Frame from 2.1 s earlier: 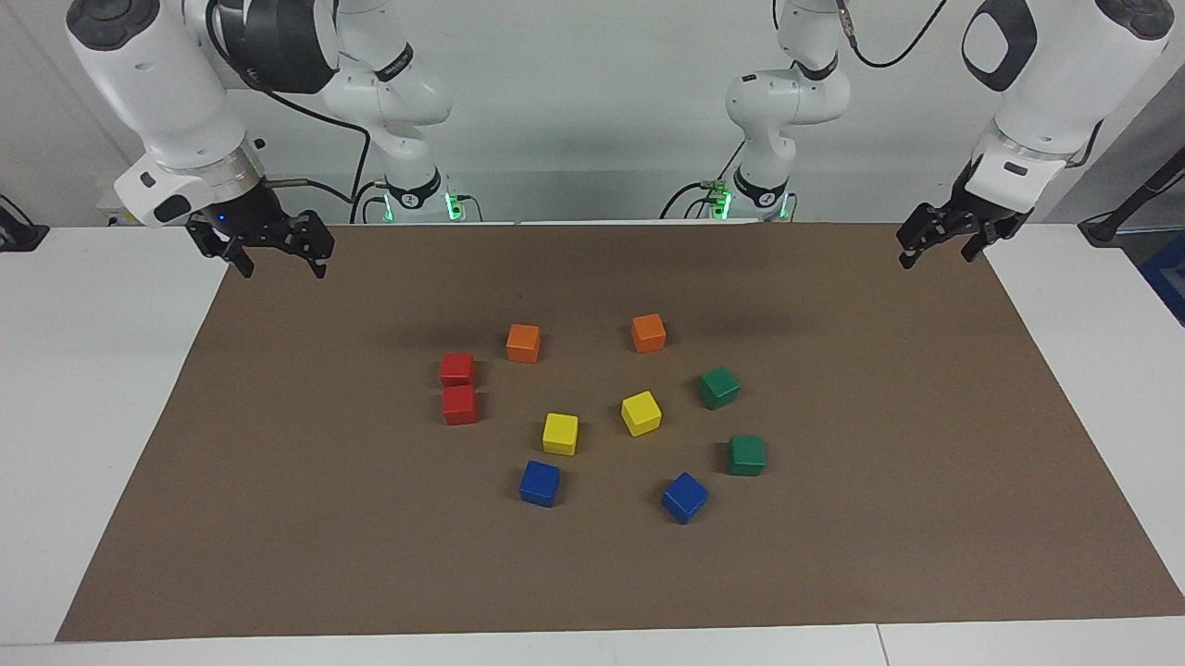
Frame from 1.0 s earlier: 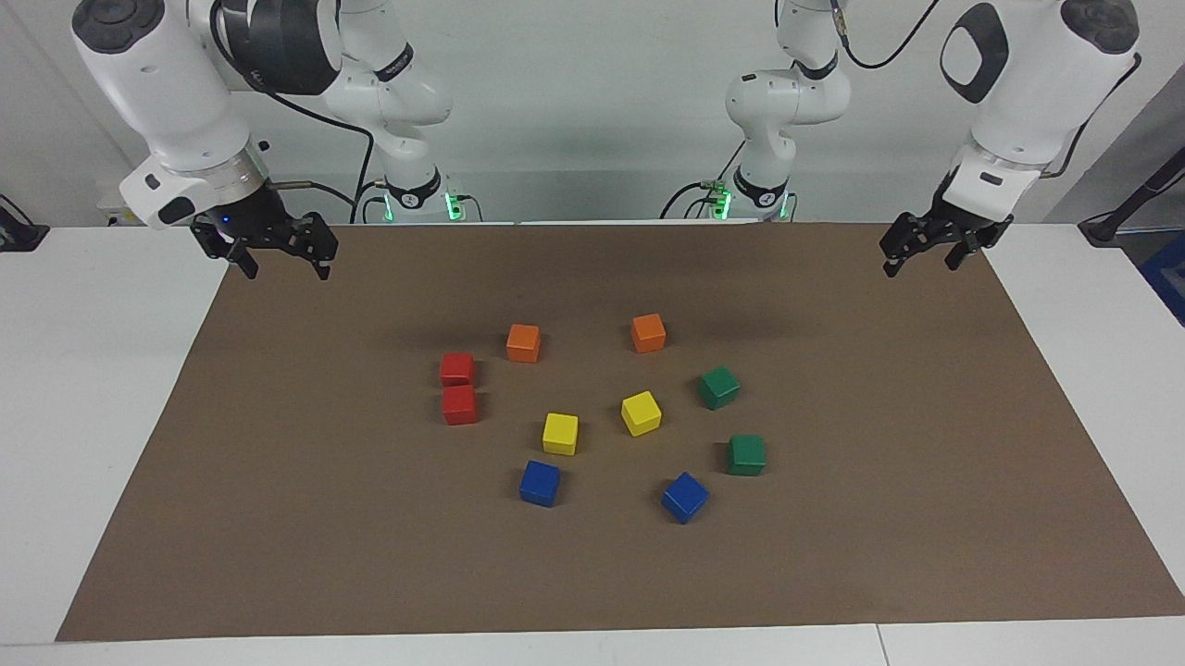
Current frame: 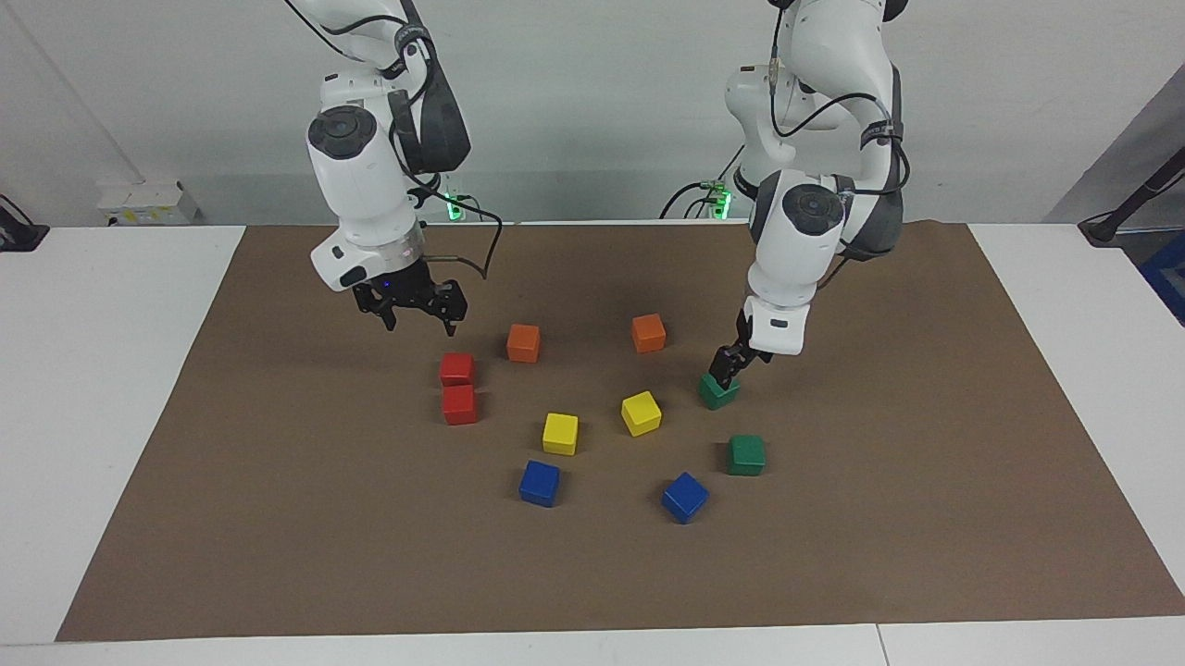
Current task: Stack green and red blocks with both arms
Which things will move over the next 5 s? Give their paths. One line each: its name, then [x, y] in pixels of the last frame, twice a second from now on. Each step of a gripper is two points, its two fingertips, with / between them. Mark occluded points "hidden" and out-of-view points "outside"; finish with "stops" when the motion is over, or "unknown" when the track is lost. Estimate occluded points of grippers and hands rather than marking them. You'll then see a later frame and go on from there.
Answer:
red block: [457, 370] [457, 370] [457, 370] [457, 370] [457, 370] [456, 370] [454, 370] [414, 378] [333, 394] [311, 407] [314, 411]
green block: [718, 387] [718, 387] [718, 387] [718, 387] [743, 388] [820, 384] [922, 374] stops
robot's left gripper: [727, 385]/[764, 361] [709, 407]/[742, 380] [708, 409]/[740, 381] [705, 407]/[728, 386] [714, 408]/[732, 391] [827, 393]/[850, 382] [921, 377]/[948, 373] [917, 379]/[944, 376] [915, 379]/[941, 376] [912, 377]/[954, 373] [903, 388]/[948, 376]
robot's right gripper: [391, 324]/[447, 329] [415, 356]/[466, 363] [420, 362]/[468, 372] [422, 365]/[469, 375] [434, 367]/[481, 374] [436, 369]/[482, 376] [446, 374]/[473, 377] [399, 379]/[429, 379] [307, 393]/[339, 390] [295, 410]/[326, 406] [302, 411]/[333, 407]

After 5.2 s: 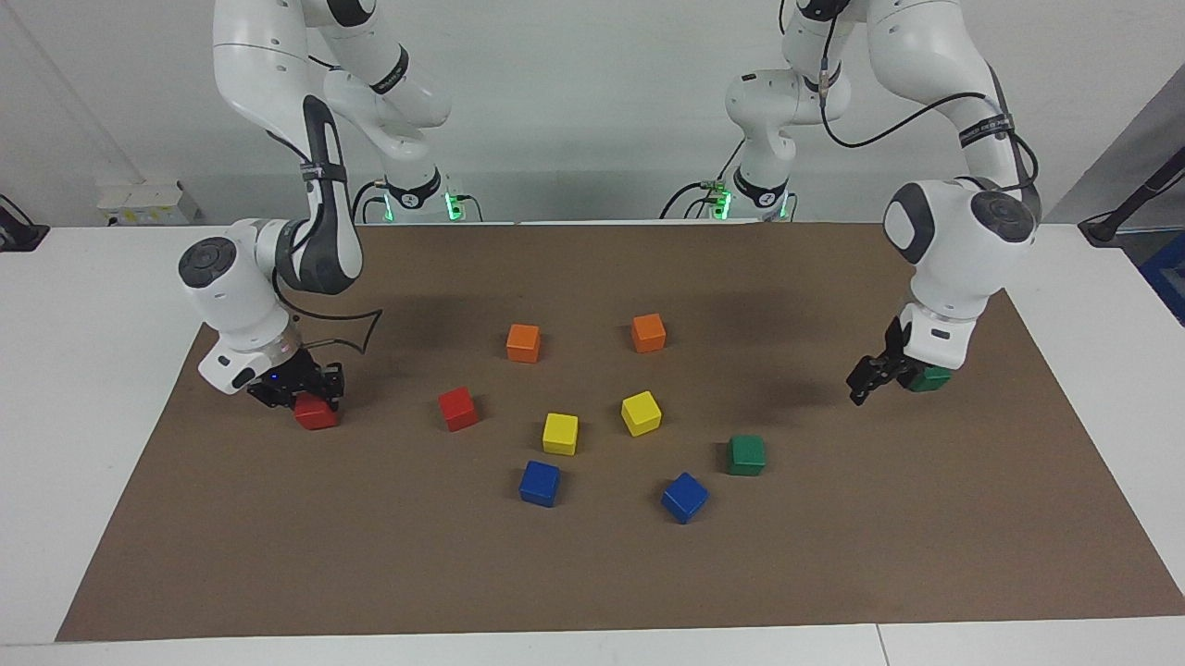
green block: [746, 455] [746, 455] [746, 455] [745, 455] [743, 455] [743, 453] [830, 424] [933, 367] [958, 347] [949, 347] [943, 352]
robot's left gripper: [864, 400]/[907, 383] [814, 426]/[860, 410] [744, 455]/[795, 448] [732, 461]/[785, 460] [724, 466]/[758, 466] [728, 462]/[758, 462] [814, 434]/[845, 432] [921, 371]/[953, 372] [937, 353]/[967, 355] [933, 354]/[962, 355] [926, 360]/[956, 361]
robot's right gripper: [302, 412]/[333, 408] [303, 411]/[333, 407] [299, 411]/[335, 406] [278, 401]/[334, 392] [359, 383]/[418, 376] [440, 385]/[495, 379] [437, 389]/[491, 379] [438, 396]/[491, 384] [434, 405]/[486, 392] stops

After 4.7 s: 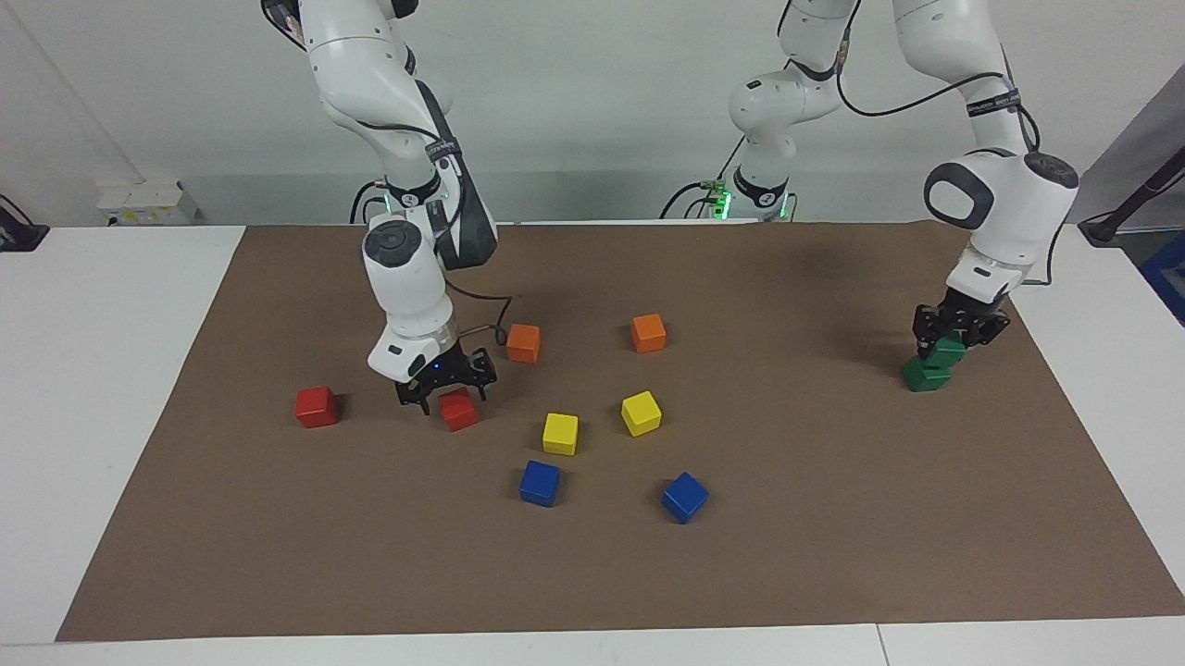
red block: [457, 409] [457, 409] [457, 409] [457, 409] [401, 403] [343, 398] [305, 396] stops
robot's left gripper: [926, 357]/[956, 359] [928, 361]/[956, 361] [924, 365]/[952, 364] [927, 364]/[955, 363] [929, 365]/[956, 364] [922, 362]/[969, 359] [933, 358]/[982, 357] [960, 323]/[1013, 326] [950, 278]/[1004, 278] [932, 273]/[987, 271] [896, 275]/[951, 273]
robot's right gripper: [429, 412]/[481, 399] [433, 415]/[484, 402] [439, 417]/[481, 406] [438, 415]/[467, 408] [352, 403]/[385, 397] [299, 398]/[331, 396] stops

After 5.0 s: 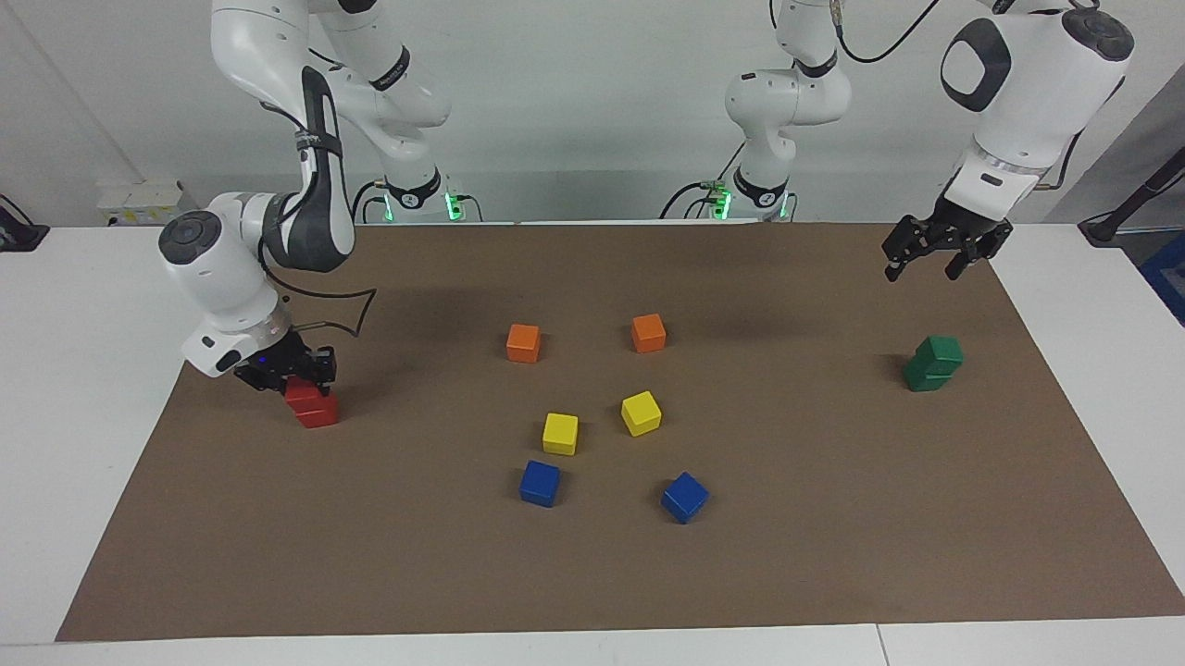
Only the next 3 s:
robot's left gripper: [896, 275]/[951, 273] [896, 275]/[953, 274] [897, 280]/[954, 279] [907, 267]/[965, 264] stops
robot's right gripper: [292, 396]/[324, 393] [291, 399]/[323, 395] [291, 399]/[323, 395] [290, 399]/[322, 395] [287, 399]/[321, 395] [273, 396]/[329, 389] [288, 329]/[349, 322]

